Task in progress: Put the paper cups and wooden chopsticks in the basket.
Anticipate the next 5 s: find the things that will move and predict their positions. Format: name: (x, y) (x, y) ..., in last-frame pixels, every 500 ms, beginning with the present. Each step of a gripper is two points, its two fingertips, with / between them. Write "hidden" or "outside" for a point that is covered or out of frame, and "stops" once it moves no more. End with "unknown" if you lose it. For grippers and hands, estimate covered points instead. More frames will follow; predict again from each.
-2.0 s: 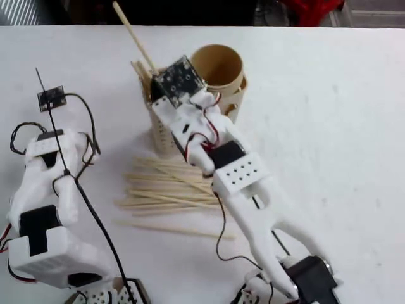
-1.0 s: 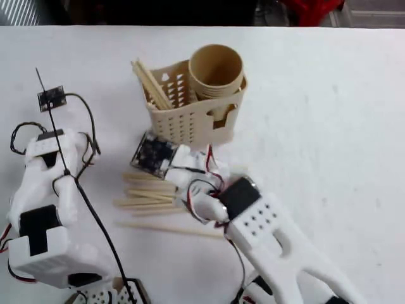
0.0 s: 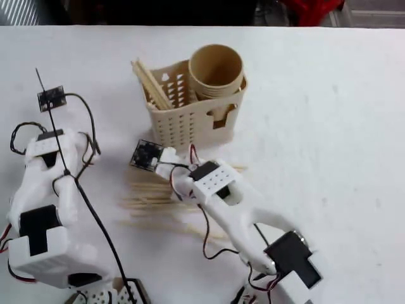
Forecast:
wooden chopstick: (185, 182) (187, 170) (180, 143) (168, 104) (157, 66) (158, 65) (164, 87) (168, 99) stops
wooden chopstick: (177, 223) (167, 246) (167, 246) (167, 246) (167, 246) (167, 246) (167, 246) hidden hidden hidden hidden
right gripper: (178, 182)/(180, 177) (178, 168)/(180, 163) (170, 137)/(174, 133) (157, 91)/(161, 87) (143, 45)/(149, 42) (149, 53)/(160, 46) (175, 87)/(193, 78) (177, 184)/(187, 169) (171, 245)/(171, 227) (171, 246)/(172, 230) (171, 239)/(172, 226)

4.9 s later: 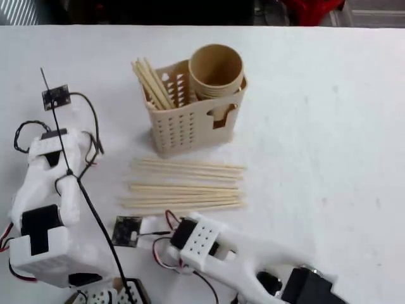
wooden chopstick: hidden (180, 199) (182, 199) (185, 195) (185, 190) (185, 188) (187, 180) (189, 161) (157, 67) (157, 58) (168, 94)
right gripper: (168, 244)/(170, 230) (181, 217)/(184, 208) (187, 204)/(190, 198) (188, 200)/(189, 191) (181, 195)/(182, 182) (177, 191)/(178, 183) (181, 182)/(182, 177) (184, 162)/(185, 157) (149, 61)/(156, 57) (142, 34)/(148, 31) (149, 46)/(168, 32)

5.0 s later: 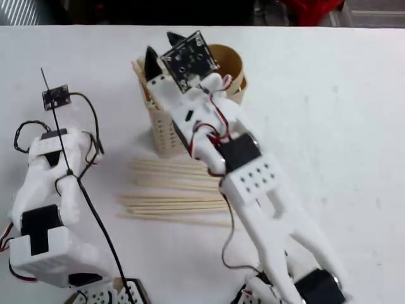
wooden chopstick: (178, 220) (178, 220) (178, 220) (178, 220) (178, 220) (178, 220) (177, 220) (177, 211) (179, 190) (170, 154) (142, 59)
right gripper: (149, 46)/(168, 32) (165, 125)/(177, 110) (182, 204)/(186, 187) (183, 222)/(185, 207) (179, 225)/(180, 213) (178, 225)/(180, 213) (177, 223)/(178, 215) (177, 213)/(178, 208) (178, 192)/(180, 188) (166, 156)/(170, 150) (129, 49)/(136, 45)

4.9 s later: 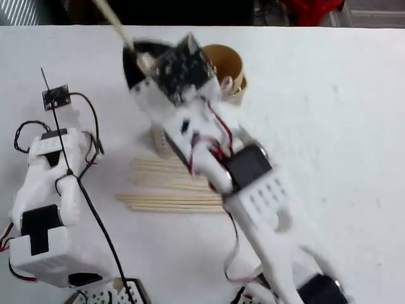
wooden chopstick: (140, 58) (147, 60) (162, 91) (165, 99) (165, 99) (165, 99) (165, 99) (165, 99) (165, 99) (165, 99) hidden
wooden chopstick: (187, 210) (187, 210) (187, 210) (187, 210) (187, 210) hidden hidden hidden (184, 163) (154, 51) (149, 56)
right gripper: (126, 47)/(133, 42) (142, 60)/(148, 56) (151, 67)/(168, 55) (167, 138)/(185, 124) (165, 206)/(168, 189) (168, 211)/(168, 198) (170, 213)/(169, 205) (175, 204)/(175, 200) (172, 161)/(175, 156) (144, 34)/(151, 31) (139, 45)/(149, 41)

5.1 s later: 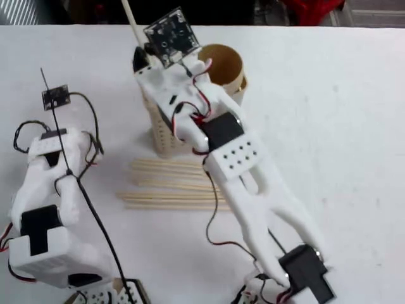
wooden chopstick: (148, 57) (166, 98) stops
wooden chopstick: (176, 196) (176, 196) (176, 196) (176, 196) (177, 196) (177, 196) (177, 194) (173, 173) (166, 140) (152, 79) (155, 66)
right gripper: (138, 47)/(148, 43) (154, 65)/(176, 54) (161, 193)/(164, 174) (164, 196)/(166, 181) (172, 195)/(174, 183) (176, 199)/(179, 187) (177, 199)/(178, 191) (175, 177)/(177, 172) (169, 145)/(172, 140) (144, 71)/(150, 66) (151, 63)/(157, 60)

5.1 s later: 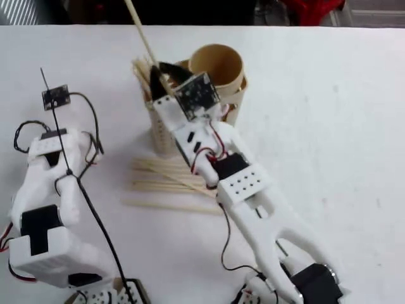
wooden chopstick: (157, 66) (162, 81) (166, 95) (168, 101) stops
wooden chopstick: (187, 183) (187, 183) (187, 183) (187, 183) (186, 183) (187, 179) (195, 171) (152, 67) (159, 80) (166, 94) (168, 99)
right gripper: (154, 65)/(159, 63) (161, 105)/(169, 97) (169, 144)/(178, 131) (173, 180)/(179, 165) (176, 187)/(179, 178) (179, 177)/(181, 173) (178, 165)/(181, 160) (139, 56)/(146, 51) (149, 67)/(161, 59) (159, 77)/(177, 67) (166, 105)/(182, 94)

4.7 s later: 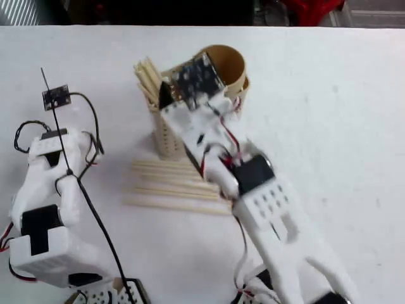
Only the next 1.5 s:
right gripper: (163, 81)/(183, 70) (168, 120)/(182, 110) (173, 160)/(181, 151) (178, 199)/(180, 191)

